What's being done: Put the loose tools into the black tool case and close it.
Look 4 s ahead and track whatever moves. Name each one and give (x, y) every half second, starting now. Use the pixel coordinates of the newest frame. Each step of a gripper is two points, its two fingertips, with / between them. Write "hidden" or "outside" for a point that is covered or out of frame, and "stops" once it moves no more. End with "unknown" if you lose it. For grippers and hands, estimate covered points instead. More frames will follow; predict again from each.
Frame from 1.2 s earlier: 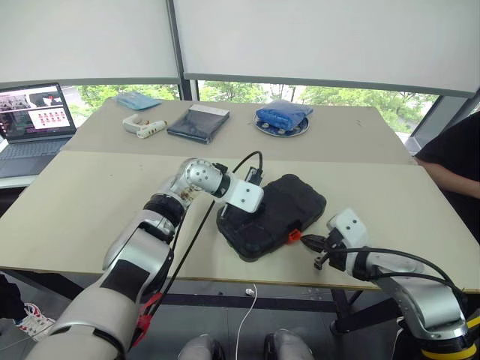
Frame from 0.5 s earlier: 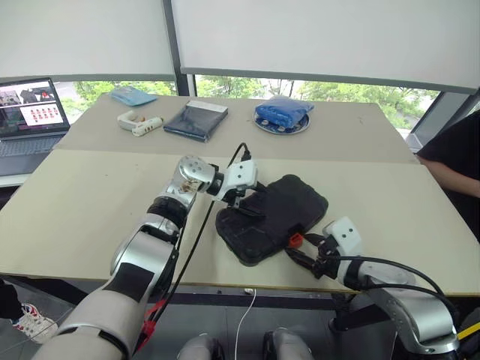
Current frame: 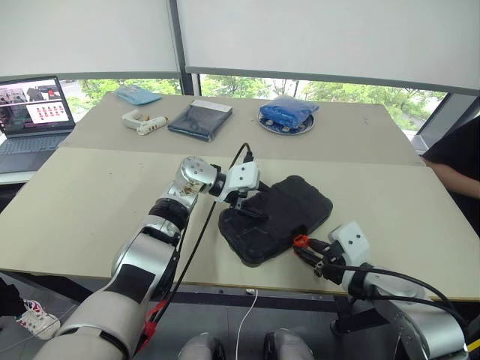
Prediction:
black tool case with orange latch: (275, 220) (276, 220) (276, 220) (274, 219) (269, 218) (265, 216) stops
left gripper: (268, 218)/(272, 191) (268, 218)/(273, 191) (268, 218)/(273, 191) (267, 217)/(272, 190) (264, 216)/(270, 189) (263, 215)/(269, 189) (255, 214)/(261, 188) (220, 214)/(223, 187) (185, 213)/(185, 187)
right gripper: (293, 247)/(305, 240) (298, 249)/(312, 240) (301, 251)/(312, 243) (296, 248)/(299, 245) (292, 243)/(295, 240) (290, 239)/(293, 236) (297, 236)/(301, 231) (330, 232)/(339, 216) (362, 228)/(378, 200)

